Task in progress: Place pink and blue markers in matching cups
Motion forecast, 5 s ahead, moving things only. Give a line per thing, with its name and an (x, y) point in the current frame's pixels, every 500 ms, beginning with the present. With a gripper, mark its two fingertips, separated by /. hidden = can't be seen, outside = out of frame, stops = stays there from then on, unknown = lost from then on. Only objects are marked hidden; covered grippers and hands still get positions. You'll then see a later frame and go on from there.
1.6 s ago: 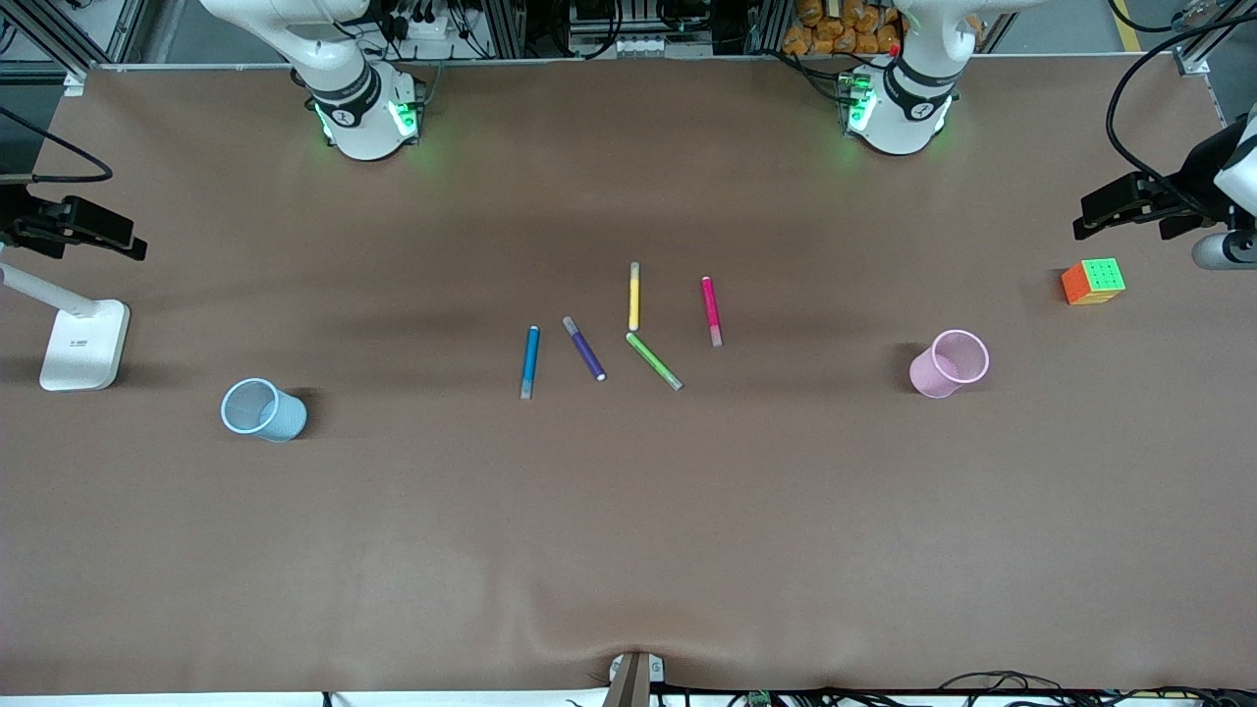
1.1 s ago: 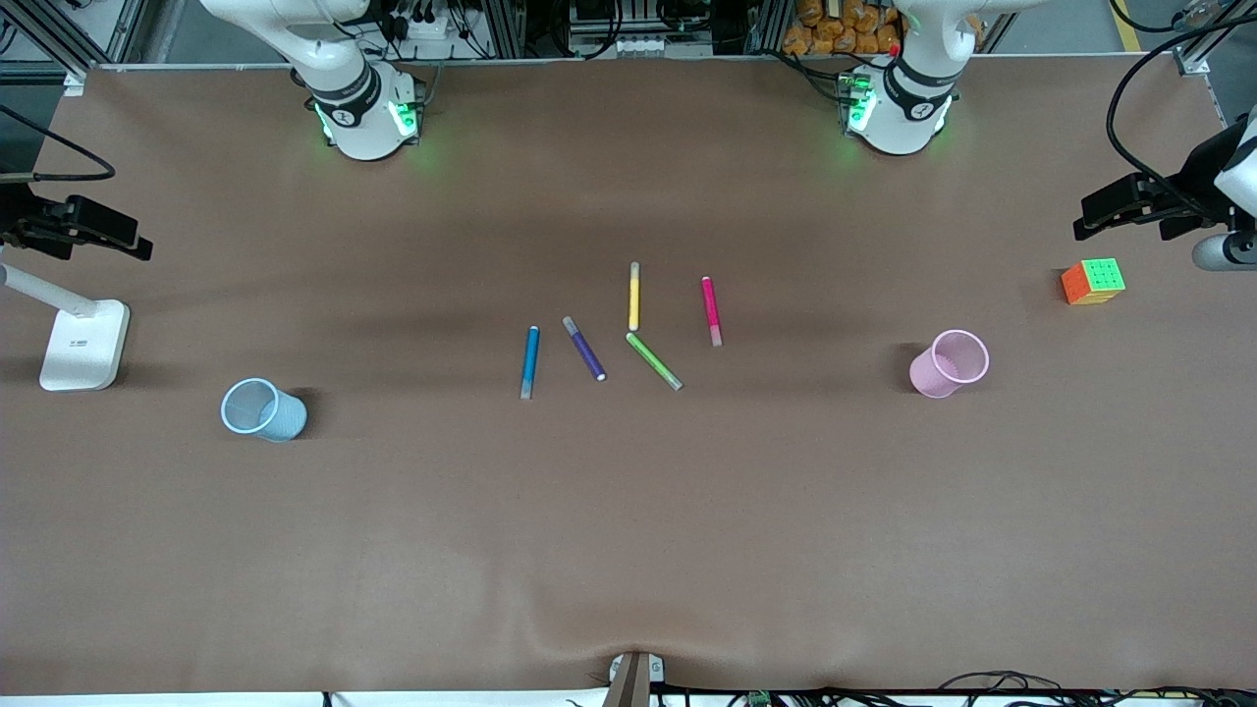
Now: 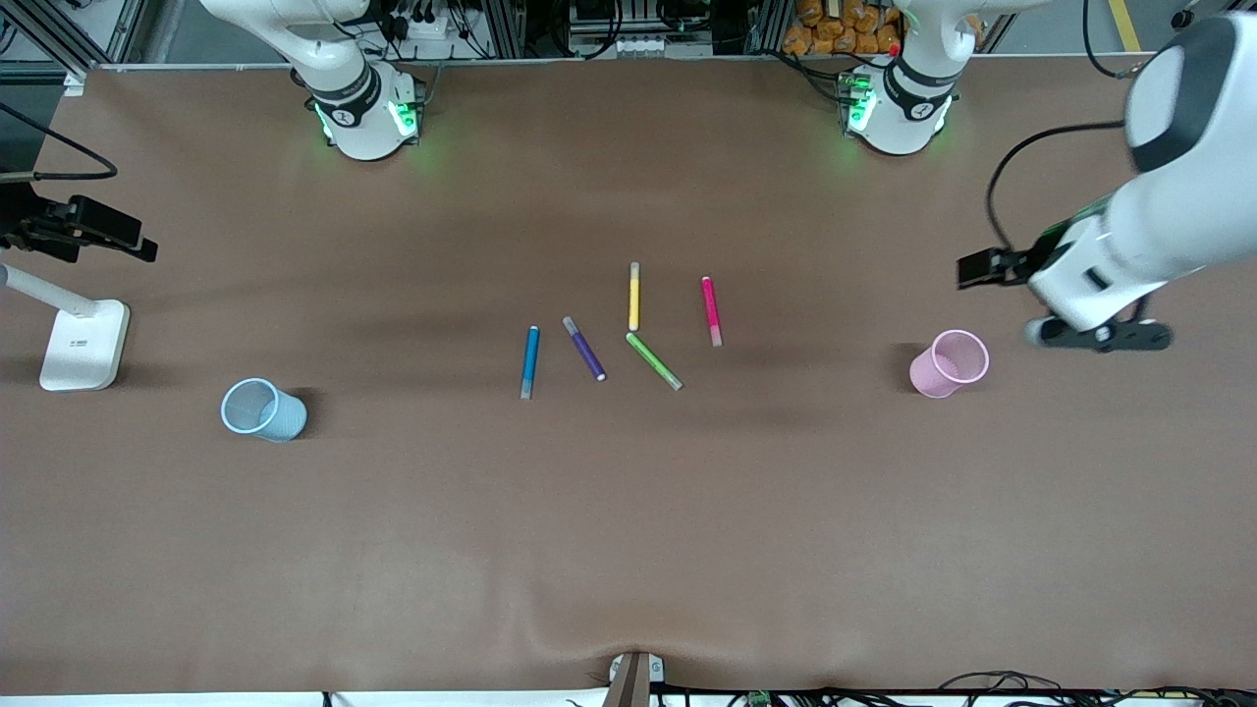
pink marker: (711, 310) (711, 310) (711, 310) (711, 310) (711, 310) (711, 310) (711, 310) (718, 312) (750, 320) (827, 335) (895, 346)
robot's left gripper: (967, 284)/(1038, 285) (864, 307)/(930, 305) (782, 327)/(841, 323) (703, 329)/(755, 321) (704, 339)/(749, 332) (700, 339)/(736, 334) (711, 338)/(725, 336) (713, 340)/(722, 339) (757, 351)/(767, 349) (826, 369)/(836, 368) (916, 383)/(927, 383)
robot's right gripper: (80, 254)/(152, 253) (81, 255)/(153, 253) (94, 259)/(166, 256) (92, 259)/(165, 257) (96, 263)/(169, 260) (105, 270)/(177, 266) stops

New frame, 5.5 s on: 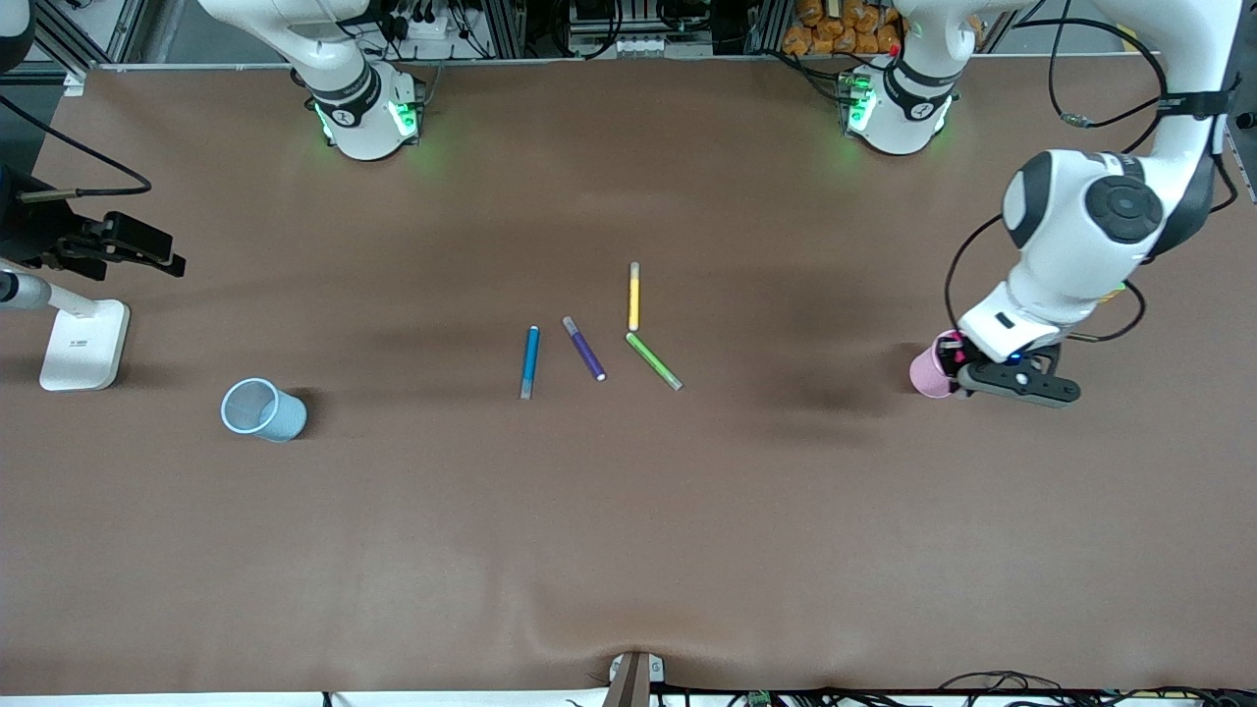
robot's left gripper: (955, 389)/(967, 392) (969, 392)/(980, 395) (956, 394)/(967, 397) (962, 388)/(1011, 400) (985, 377)/(1052, 393) (982, 358)/(1050, 373) (989, 334)/(1062, 351) (1042, 278)/(1124, 284) (1065, 235)/(1150, 238) (1103, 245)/(1184, 242) (1097, 246)/(1177, 241)
robot's right gripper: (107, 272)/(179, 268) (116, 277)/(189, 272) (118, 287)/(191, 282) (133, 294)/(205, 288) (164, 326)/(231, 304) (227, 345)/(287, 318) (346, 373)/(403, 352) (454, 383)/(508, 374) (490, 389)/(540, 383) (501, 384)/(550, 378) (520, 385)/(531, 384)

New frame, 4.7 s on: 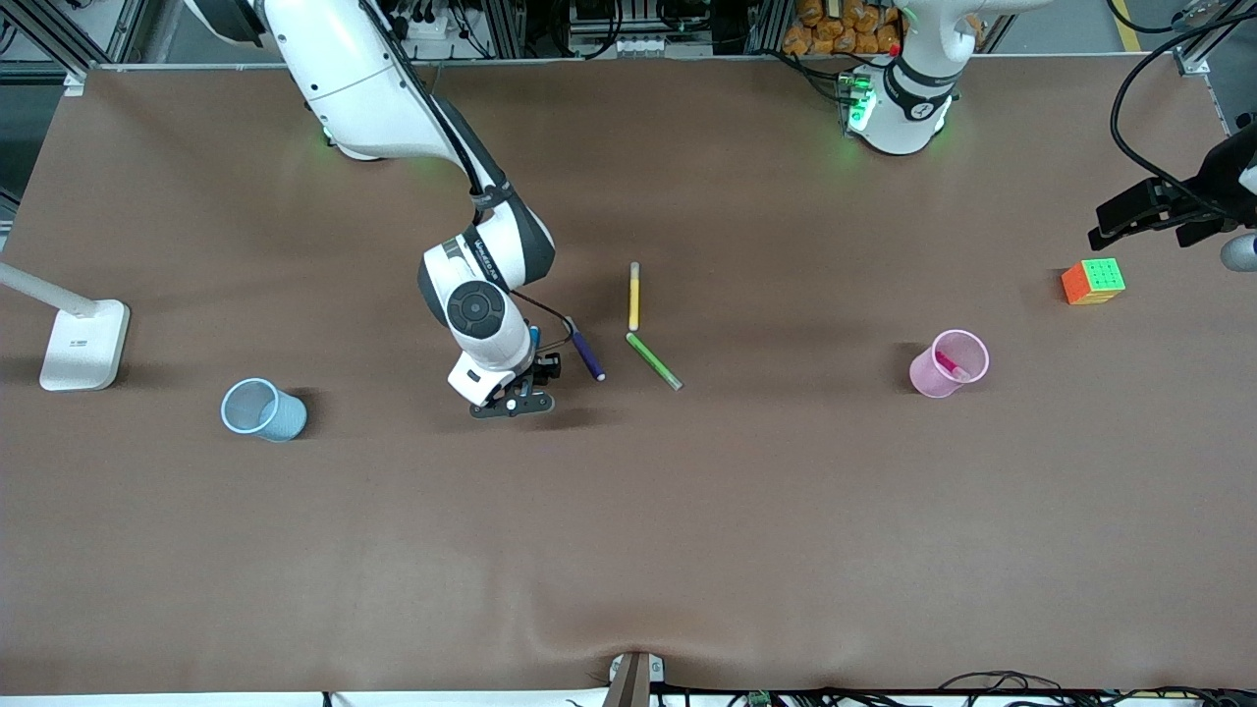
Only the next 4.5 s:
blue marker: (530, 361) (490, 378) (408, 399) (305, 420) (259, 414) (254, 403) (256, 409) stops
robot's left gripper: (1098, 246)/(1178, 241) (1097, 246)/(1177, 242) (1093, 249)/(1173, 244) (1094, 249)/(1173, 244) (1088, 250)/(1168, 246) (1074, 251)/(1154, 249) stops
robot's right gripper: (510, 384)/(543, 380) (508, 396)/(517, 394) (413, 421)/(423, 415) (300, 449)/(307, 439) (284, 417)/(288, 407) (274, 403)/(276, 393) (272, 419)/(275, 407) (221, 439)/(239, 390) (161, 410)/(207, 356) (111, 333)/(183, 299)

